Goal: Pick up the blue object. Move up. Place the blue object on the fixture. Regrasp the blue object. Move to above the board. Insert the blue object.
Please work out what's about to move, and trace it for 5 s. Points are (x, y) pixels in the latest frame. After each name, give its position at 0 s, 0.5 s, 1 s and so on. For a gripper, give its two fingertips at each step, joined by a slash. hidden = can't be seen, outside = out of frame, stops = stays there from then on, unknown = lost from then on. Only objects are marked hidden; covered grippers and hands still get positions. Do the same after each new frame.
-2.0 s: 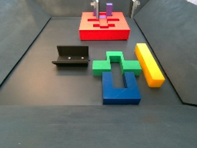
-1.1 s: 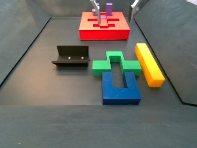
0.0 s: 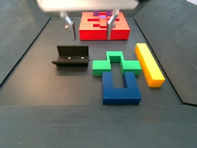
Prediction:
blue U-shaped block: (121, 89) (121, 89) (121, 89) (121, 89) (121, 89) (121, 89) (121, 89) (121, 89) (120, 88) (118, 87) (117, 87)
gripper: (74, 39)/(105, 38) (69, 52)/(99, 51) (71, 59)/(99, 59) (76, 64)/(103, 64) (83, 68)/(109, 68) (87, 72)/(112, 72) (91, 76)/(116, 76) (91, 77)/(116, 77) (97, 77)/(109, 77) (99, 77)/(110, 77) (97, 75)/(108, 75)

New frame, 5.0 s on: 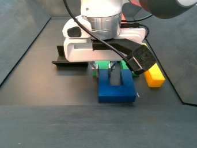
blue U-shaped block: (117, 87) (118, 81) (119, 75) (114, 71) (108, 66) (97, 62) (89, 57) (83, 49) (78, 46) (74, 44) (72, 45)
gripper: (97, 75)/(108, 75) (98, 75)/(109, 75) (98, 65)/(110, 65) (98, 65)/(110, 65) (88, 53)/(100, 53) (79, 48)/(91, 49) (72, 43)/(84, 45) (66, 33)/(78, 35) (62, 27)/(73, 28) (59, 32)/(69, 33) (58, 34)/(67, 35)

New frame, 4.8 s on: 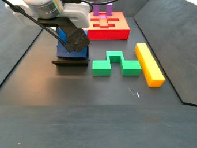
blue U-shaped block: (72, 44) (70, 47) (69, 48) stops
gripper: (58, 33)/(68, 34) (57, 36)/(66, 37) (54, 36)/(65, 37) (51, 36)/(69, 37) (43, 28)/(67, 30) (38, 17)/(62, 19) (37, 9)/(61, 10) (37, 6)/(59, 8) (34, 3)/(55, 7) (35, 11)/(57, 15) (36, 16)/(60, 19)

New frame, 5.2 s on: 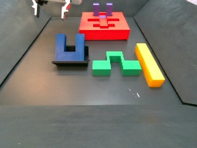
blue U-shaped block: (70, 48) (70, 48) (70, 48) (70, 48) (70, 48) (70, 48) (66, 48) (66, 48) (64, 48) (61, 39) (53, 8)
gripper: (37, 16)/(61, 19) (42, 21)/(66, 24) (45, 25)/(68, 28) (47, 29)/(69, 31) (47, 39)/(69, 40) (46, 41)/(68, 41) (52, 41)/(62, 41) (52, 41)/(62, 41) (49, 40)/(59, 40) (48, 36)/(58, 37) outside

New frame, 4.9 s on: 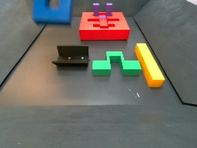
blue U-shaped block: (53, 8) hidden hidden hidden hidden hidden (100, 1) (100, 6) (105, 9) (103, 11) (103, 11)
gripper: outside/(49, 0) outside outside outside outside outside outside outside (91, 1)/(100, 1) (90, 2)/(99, 1) (88, 4)/(97, 4)

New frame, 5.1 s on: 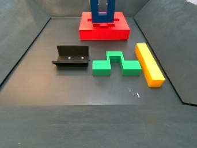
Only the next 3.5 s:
blue U-shaped block: (103, 11) (105, 12) (104, 13) (104, 14) (103, 15) (106, 15) (105, 16) (104, 21)
gripper: (89, 3)/(97, 3) (92, 3)/(100, 4) (93, 6)/(101, 6) (92, 7)/(101, 7) (89, 7)/(97, 7) (93, 6)/(101, 7) (92, 8)/(100, 9) (92, 15)/(100, 16)

